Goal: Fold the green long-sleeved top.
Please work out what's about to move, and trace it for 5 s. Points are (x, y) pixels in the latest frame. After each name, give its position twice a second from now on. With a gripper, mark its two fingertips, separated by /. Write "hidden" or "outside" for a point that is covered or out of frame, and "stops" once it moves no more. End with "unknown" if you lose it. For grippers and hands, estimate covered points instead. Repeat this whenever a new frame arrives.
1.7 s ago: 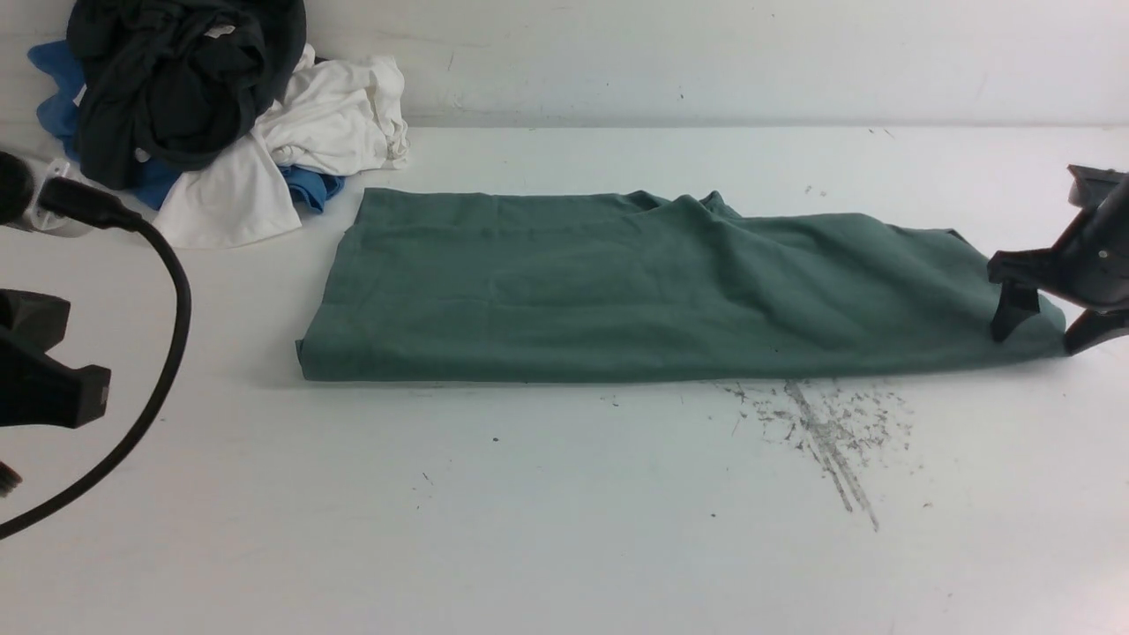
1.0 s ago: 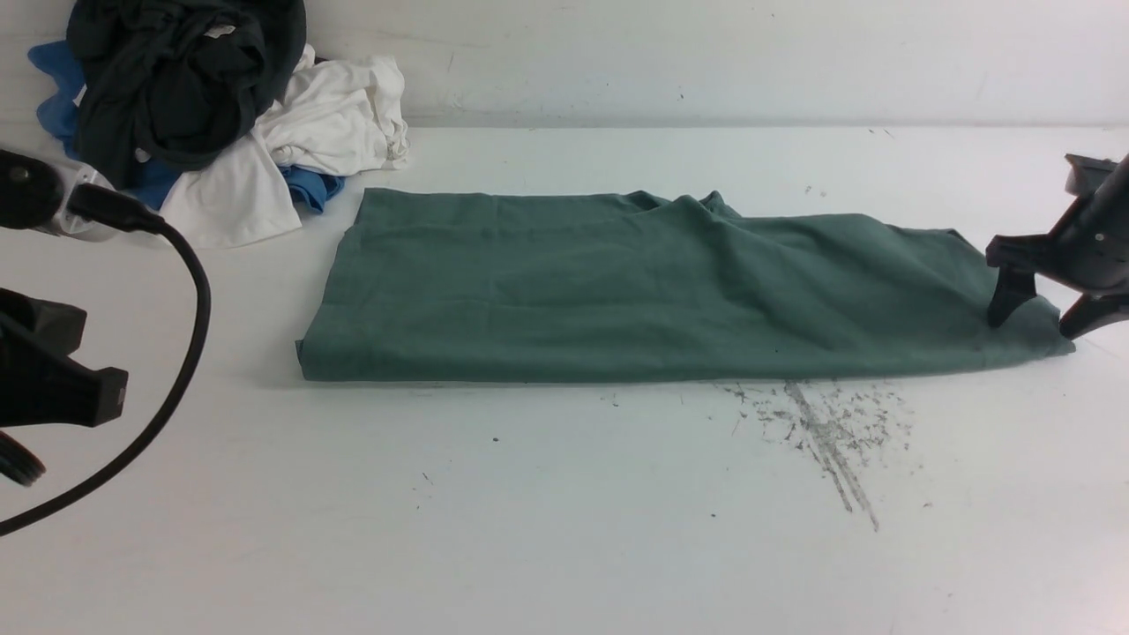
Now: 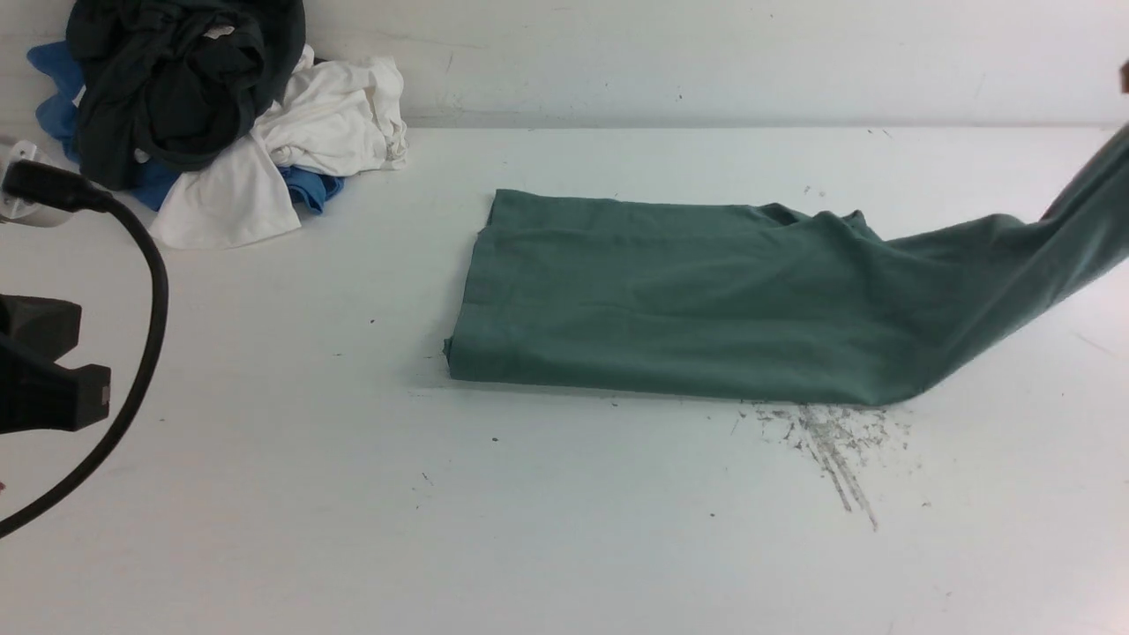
green long-sleeved top: (762, 296) (674, 295) (619, 312) (641, 319) (614, 325) (614, 325) (614, 325) (614, 325) (629, 318) (655, 307) (660, 305)
robot's left gripper: (64, 323)/(64, 323) (71, 323)/(71, 323) (72, 325)/(72, 325) (72, 322)/(72, 322) (79, 341)/(79, 341) (85, 341)/(85, 341) (85, 341)/(85, 341) (90, 334)/(90, 334) (121, 342)/(121, 342) (153, 321)/(153, 321) outside
robot's right gripper: outside (620, 140)/(623, 140) (497, 360)/(500, 359) (520, 226)/(523, 225) (418, 347)/(435, 343) (426, 273)/(445, 266) (464, 234)/(464, 234) (700, 173)/(700, 173) (706, 256)/(706, 256) (750, 213)/(750, 213) outside

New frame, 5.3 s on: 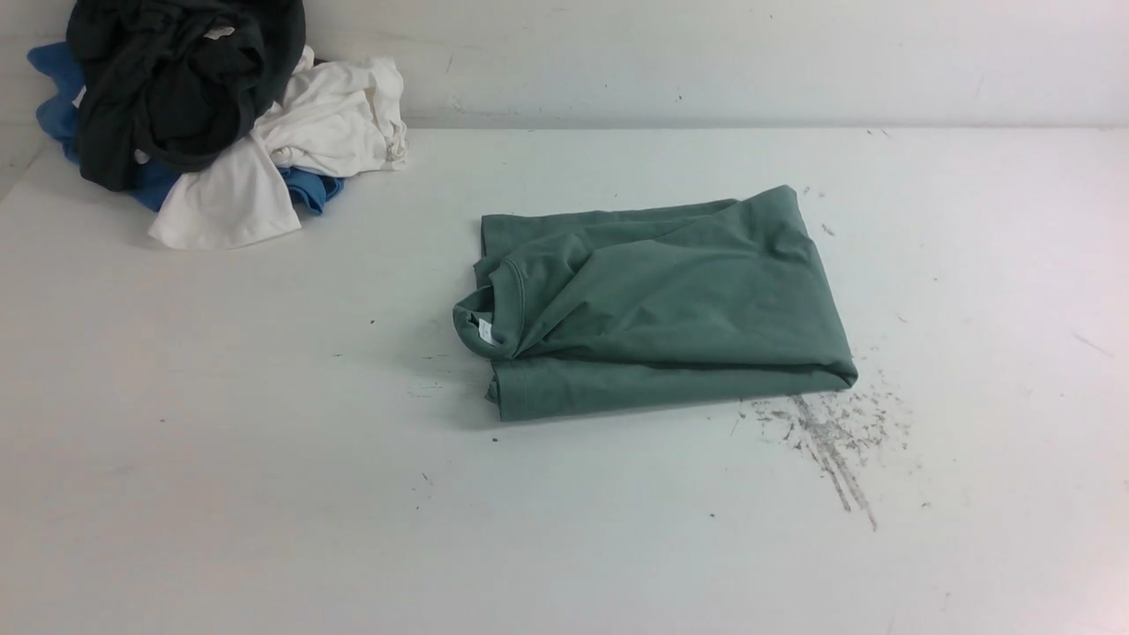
robot's left gripper: outside (72, 448)/(72, 448) (136, 543)/(136, 543) (139, 550)/(139, 550) (141, 553)/(141, 553) (141, 553)/(141, 553) (61, 612)/(61, 612) (7, 534)/(8, 534) outside outside outside

